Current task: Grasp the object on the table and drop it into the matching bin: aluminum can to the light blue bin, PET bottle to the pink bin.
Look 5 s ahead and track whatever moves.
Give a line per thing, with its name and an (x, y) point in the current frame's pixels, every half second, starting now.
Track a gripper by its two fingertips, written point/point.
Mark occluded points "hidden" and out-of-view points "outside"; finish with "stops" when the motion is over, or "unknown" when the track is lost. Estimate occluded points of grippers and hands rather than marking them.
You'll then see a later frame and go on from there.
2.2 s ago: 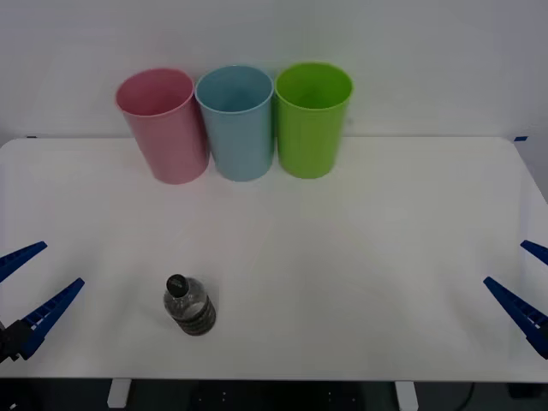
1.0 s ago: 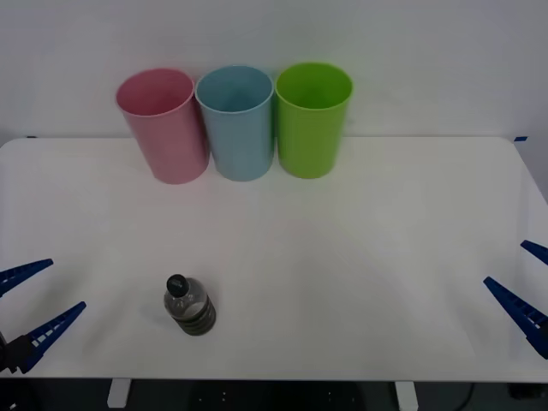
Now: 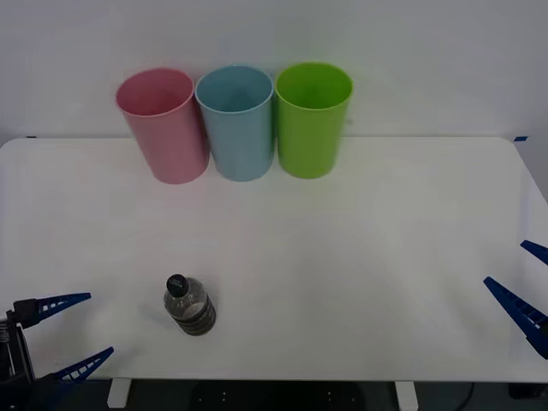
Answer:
PET bottle with black cap: (190, 306) (190, 306) (190, 306) (190, 306) (190, 306) (190, 306) (188, 303) (175, 298) (147, 281) (112, 258) (80, 218)
robot's left gripper: (107, 345)/(86, 296) (134, 343)/(112, 295) (160, 340)/(137, 293) (183, 334)/(159, 288) (203, 325)/(179, 281) (208, 322)/(184, 279) (200, 308)/(191, 291) (190, 298)/(186, 292) (157, 287)/(152, 281) (124, 265)/(117, 260) (96, 219)/(89, 217)

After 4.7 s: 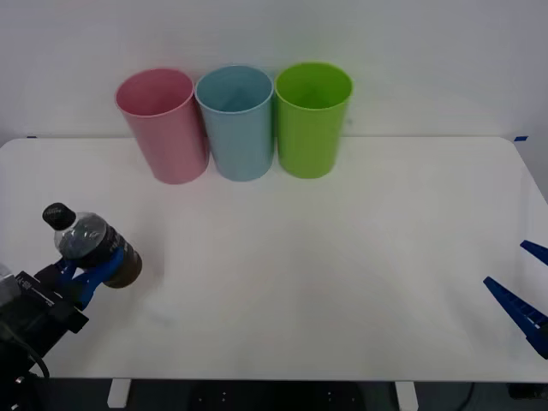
PET bottle with black cap: (96, 247) (67, 192) (67, 128) (82, 84) (108, 58) (127, 41) (137, 36) (158, 89) (174, 134) stops
robot's left gripper: (111, 246)/(104, 242) (83, 193)/(76, 192) (80, 121)/(73, 120) (90, 83)/(82, 82) (119, 60)/(112, 60) (136, 43)/(128, 42) (145, 39)/(138, 39) (155, 38)/(129, 36) (166, 41)/(121, 39) (150, 55)/(106, 53) (123, 89)/(81, 85)

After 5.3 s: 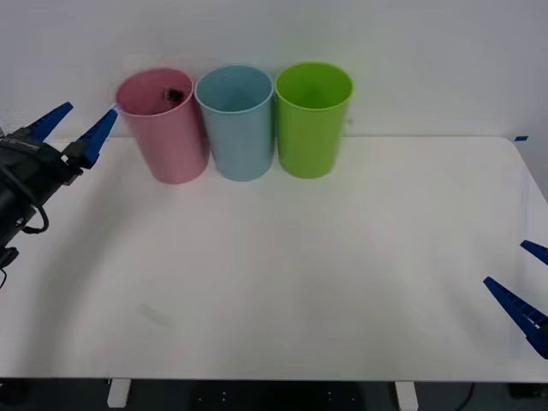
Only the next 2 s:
robot's left gripper: (108, 112)/(68, 106) (64, 174)/(26, 158) (37, 242)/outside (35, 283)/outside (38, 305)/(6, 267)

